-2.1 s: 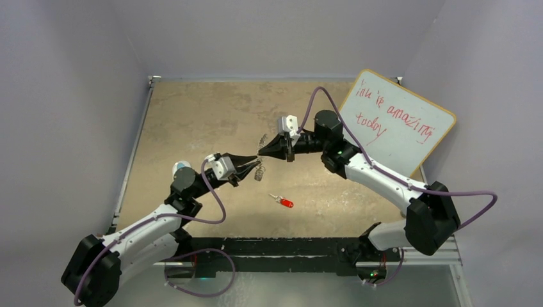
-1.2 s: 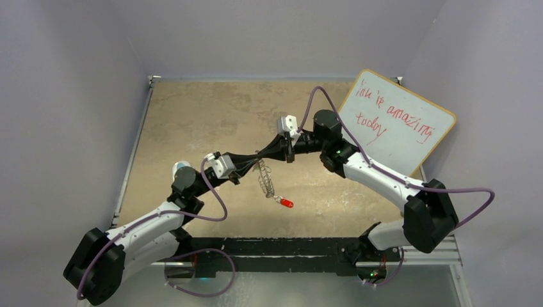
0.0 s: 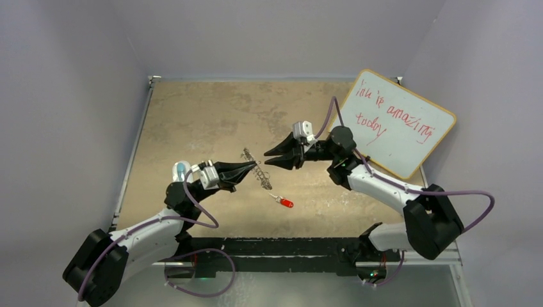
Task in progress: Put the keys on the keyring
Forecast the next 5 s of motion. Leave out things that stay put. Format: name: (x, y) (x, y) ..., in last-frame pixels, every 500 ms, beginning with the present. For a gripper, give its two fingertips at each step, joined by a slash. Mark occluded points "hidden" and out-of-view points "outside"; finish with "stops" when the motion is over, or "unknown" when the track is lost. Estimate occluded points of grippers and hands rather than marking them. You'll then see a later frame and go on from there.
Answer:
large metal keyring disc: (257, 169) (244, 197) (238, 205) (238, 205) (238, 205) (234, 185) (233, 182) (234, 181) (236, 178) (251, 183) (253, 184)
green-headed key: hidden hidden (229, 179) (229, 179) (232, 177) hidden hidden hidden (257, 161) (263, 164) (264, 165)
robot's left gripper: (255, 161)/(256, 162) (253, 158)/(254, 159) (226, 148)/(243, 151) (207, 177)/(224, 170) (222, 184)/(231, 180) (251, 159)/(252, 158) (236, 149)/(247, 148) (202, 174)/(218, 167) (212, 169)/(225, 166) (236, 173)/(247, 171) (233, 162)/(246, 161)
robot's right gripper: (264, 160)/(264, 154) (262, 163)/(262, 153) (261, 164)/(263, 153) (247, 185)/(248, 178) (248, 192)/(250, 188) (253, 193)/(254, 192) (256, 184)/(258, 180) (257, 167)/(260, 163) (273, 152)/(277, 148) (276, 148)/(281, 144) (289, 147)/(293, 144)

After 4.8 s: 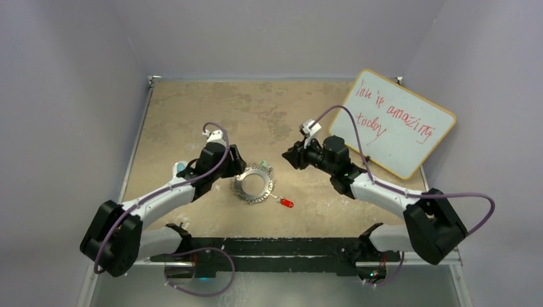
large metal keyring disc: (253, 184) (253, 184) (253, 184) (253, 184) (253, 184) (253, 184) (253, 184) (253, 184) (253, 183) (255, 177) (256, 172)
robot's left gripper: (233, 166)/(245, 164) (240, 160)/(252, 160) (242, 161)/(253, 160) (246, 162)/(254, 161) (261, 173)/(268, 173) (259, 168)/(266, 168) (259, 169)/(265, 169) (266, 182)/(270, 181) (269, 182)/(271, 181) (269, 180)/(270, 180) (267, 177)/(267, 177)
robot's right gripper: (283, 153)/(288, 149) (282, 150)/(289, 144) (271, 157)/(278, 153) (270, 173)/(275, 170) (278, 190)/(279, 190) (275, 187)/(275, 187) (274, 179)/(275, 178) (275, 184)/(275, 184) (273, 186)/(273, 186) (274, 185)/(274, 185) (277, 165)/(279, 163)

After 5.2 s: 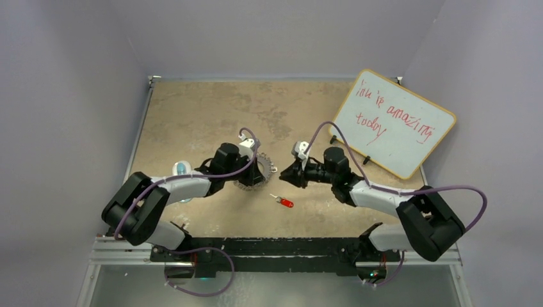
large metal keyring disc: (256, 171) (257, 172) (258, 173) (259, 173) (259, 174) (258, 172) (263, 181) (268, 187) stops
robot's left gripper: (264, 178)/(265, 179) (261, 179)/(262, 180) (261, 178)/(261, 179) (261, 178)/(261, 179) (260, 178)/(261, 178) (248, 159)/(255, 166) (247, 170)/(252, 176) (255, 180)/(257, 186) (258, 181)/(261, 187) (259, 175)/(262, 181) (254, 170)/(258, 175)
robot's right gripper: (279, 176)/(280, 174) (272, 186)/(272, 178) (262, 180)/(261, 170) (259, 181)/(259, 174) (259, 180)/(259, 180) (258, 174)/(258, 174) (265, 177)/(265, 177) (270, 181)/(270, 181) (270, 179)/(270, 179) stops

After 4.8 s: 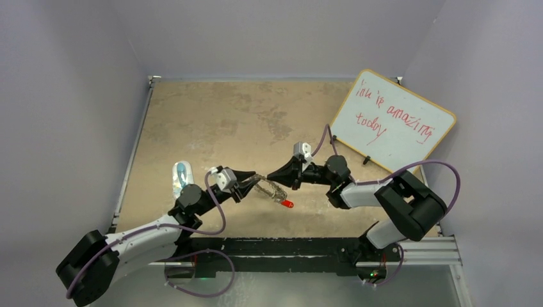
large metal keyring disc: (270, 188) (274, 188) (271, 173) (279, 168) (291, 170) (289, 166) (283, 164) (273, 177) (275, 178) (277, 177) (282, 175)
robot's left gripper: (256, 172)/(260, 177) (254, 167)/(259, 173) (257, 163)/(265, 166) (262, 171)/(268, 170) (266, 177)/(270, 174) (261, 175)/(265, 172) (262, 172)/(266, 169) (267, 169)/(269, 166) (273, 170)/(276, 167) (274, 176)/(278, 170) (277, 177)/(279, 174)
robot's right gripper: (267, 175)/(267, 175) (273, 180)/(273, 180) (274, 172)/(274, 172) (275, 168)/(275, 168) (280, 180)/(280, 180) (274, 168)/(274, 168) (275, 161)/(275, 161) (277, 172)/(277, 172) stops

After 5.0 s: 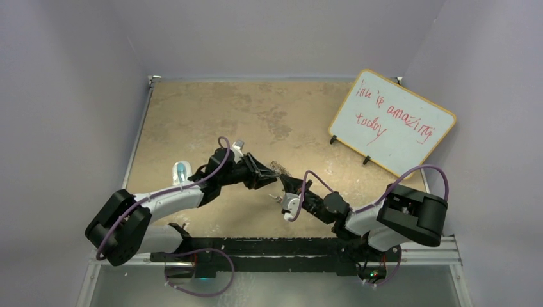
large metal keyring disc: (283, 175) (283, 174) (284, 171) (278, 169) (270, 173) (265, 177) (262, 180) (261, 181) (256, 176) (253, 168) (253, 166)
green-headed key: hidden hidden hidden hidden hidden hidden hidden (257, 167) (255, 162) (254, 155) (256, 155)
robot's left gripper: (277, 178)/(278, 174) (278, 176)/(279, 173) (277, 170)/(278, 169) (270, 155)/(271, 155) (262, 159)/(262, 160) (258, 166)/(259, 167) (258, 167)/(258, 168) (258, 167)/(259, 168) (254, 163)/(254, 164) (252, 155)/(252, 156) (254, 160)/(255, 161)
robot's right gripper: (279, 175)/(279, 175) (279, 175)/(279, 175) (276, 179)/(281, 171) (270, 166)/(285, 146) (272, 169)/(285, 143) (267, 171)/(270, 152) (261, 170)/(260, 159) (260, 169)/(259, 157) (266, 153)/(276, 130) (264, 137)/(279, 129) (258, 156)/(261, 157)

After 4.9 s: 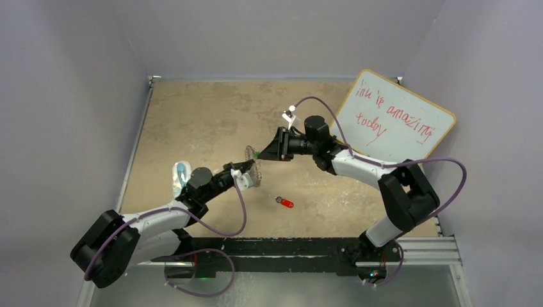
large metal keyring disc: (253, 166) (253, 169) (252, 170) (253, 170) (255, 168) (264, 160) (270, 160) (270, 170) stops
green-headed key: (256, 154) (257, 159) (260, 164) hidden hidden hidden (269, 170) (269, 178) stops
robot's left gripper: (254, 160)/(255, 161) (255, 160)/(256, 161) (256, 161)/(256, 162) (258, 163)/(258, 164) (257, 150)/(262, 158) (246, 151)/(253, 159) (252, 153)/(258, 161) (259, 158)/(263, 165) (263, 159)/(266, 165) (267, 161)/(269, 166) (268, 162)/(269, 165)
robot's right gripper: (258, 156)/(262, 156) (256, 157)/(259, 159) (254, 158)/(257, 160) (254, 159)/(254, 159) (255, 152)/(255, 152) (267, 147)/(267, 147) (271, 147)/(271, 147) (270, 157)/(270, 157) (268, 159)/(268, 159) stops

